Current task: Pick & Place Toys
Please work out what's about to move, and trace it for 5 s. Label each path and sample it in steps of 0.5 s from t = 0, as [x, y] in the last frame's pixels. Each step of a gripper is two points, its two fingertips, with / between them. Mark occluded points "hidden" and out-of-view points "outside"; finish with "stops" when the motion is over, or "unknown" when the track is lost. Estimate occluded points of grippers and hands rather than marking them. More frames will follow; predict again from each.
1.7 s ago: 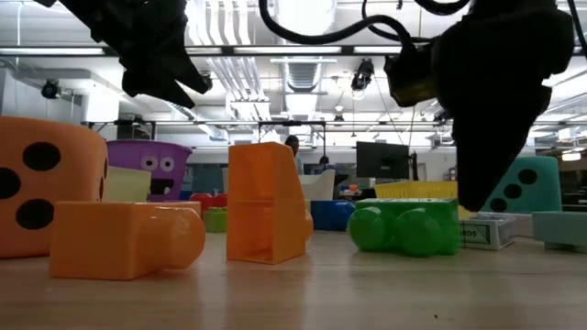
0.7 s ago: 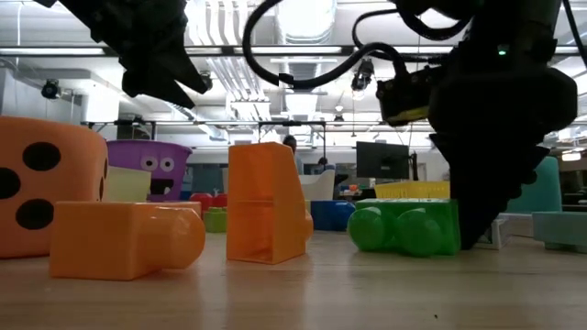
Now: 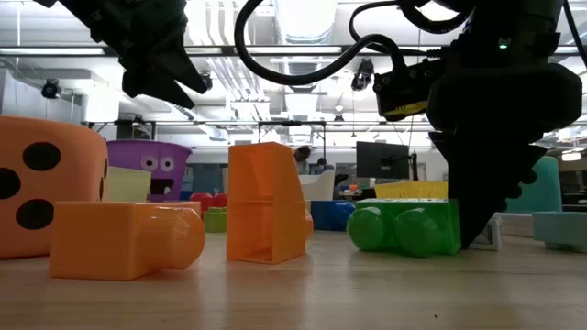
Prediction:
white playing card box: [452, 231] [424, 163] [422, 110] [426, 103] [423, 134] [420, 172] hidden hidden hidden hidden hidden
robot's right gripper: [452, 245]/[455, 232] [437, 177]/[443, 176] [431, 101]/[444, 111] [420, 105]/[440, 112] [415, 135]/[437, 137] [412, 176]/[435, 175] [415, 201]/[437, 196] [417, 211]/[438, 205] [416, 211]/[436, 205] [412, 212]/[438, 204] [408, 207]/[429, 201]

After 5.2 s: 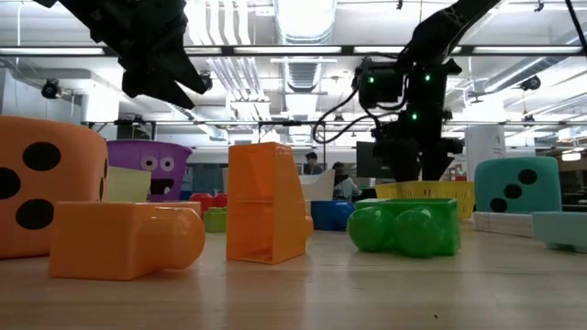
robot's right gripper: [404, 199]/[424, 194] [419, 162]/[435, 159] [455, 143]/[467, 142] [492, 141]/[498, 134] [490, 150]/[495, 137] [500, 153]/[503, 140] [538, 174]/[531, 154] [516, 175]/[513, 153] [524, 209]/[513, 172] [524, 208]/[516, 181] [525, 208]/[519, 182]

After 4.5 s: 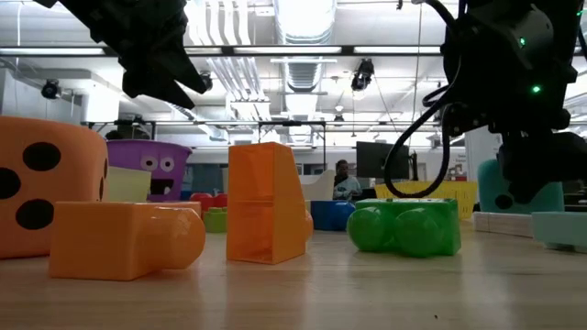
teal foam die: [520, 192] [518, 186] [517, 180] [494, 164] [440, 134] [386, 103] [338, 105] [296, 118] [291, 158] [293, 176] [296, 183]
robot's left gripper: [194, 106]/[204, 91] [194, 106]/[204, 91] [194, 106]/[204, 91] [194, 106]/[204, 91] [194, 106]/[204, 91] [193, 103]/[203, 86] [187, 96]/[196, 79] [177, 102]/[186, 86] stops
robot's right gripper: [524, 208]/[516, 181] [525, 208]/[519, 182] [517, 188]/[517, 168] [513, 159]/[515, 145] [468, 105]/[473, 98] [390, 91]/[395, 83] [330, 87]/[333, 80] [298, 117]/[299, 108] [295, 157]/[292, 146] [299, 171]/[296, 161] [307, 184]/[304, 174]

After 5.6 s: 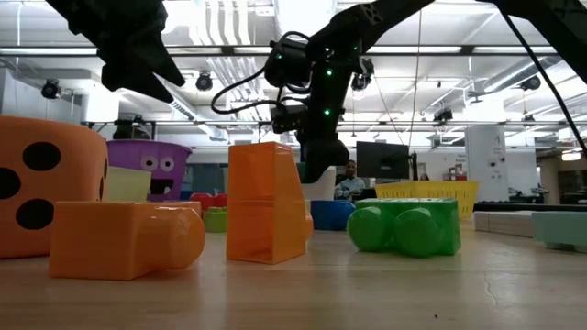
red studded toy block: [210, 208] [210, 208] [210, 208] [210, 208] [210, 208] [210, 208] [210, 208] [210, 208] [211, 208] [211, 208] [211, 193]
robot's left gripper: [173, 100]/[183, 84] [173, 100]/[183, 84] [173, 100]/[183, 84] [179, 114]/[188, 98] [197, 133]/[207, 121] [186, 159]/[197, 153] [199, 188]/[211, 188] [204, 201]/[218, 201] [200, 214]/[214, 214] [195, 225]/[203, 225] [198, 220]/[203, 220]
robot's right gripper: [306, 185]/[303, 176] [307, 190]/[304, 172] [302, 163]/[303, 145] [316, 91]/[327, 92] [349, 56]/[358, 80] [371, 39]/[380, 67] [374, 47]/[382, 73] [374, 47]/[382, 73] [375, 44]/[382, 71] stops

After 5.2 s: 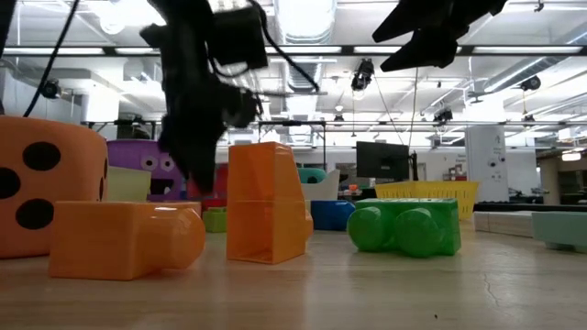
red studded toy block: [210, 182] [147, 81] [41, 88] hidden hidden hidden hidden hidden hidden hidden hidden
robot's left gripper: [199, 189]/[204, 186] [123, 94]/[124, 81] outside outside outside outside outside outside outside outside outside

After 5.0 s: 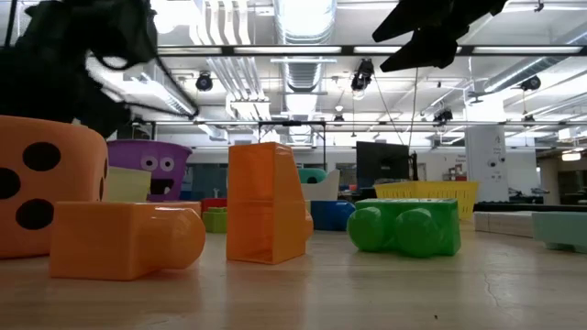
red rectangular toy block: [220, 209] [220, 209] [220, 209] [220, 209] [220, 209] [220, 209] [220, 209] [219, 209] [217, 202] [210, 170] [206, 150]
robot's left gripper: outside [89, 133]/[88, 119] [156, 145]/[168, 131] [190, 156]/[206, 141] [217, 179]/[231, 174] [216, 200]/[228, 202] [219, 210]/[230, 212] [220, 215]/[226, 215] [213, 216]/[218, 216] [218, 170]/[220, 169] [187, 125]/[189, 123]

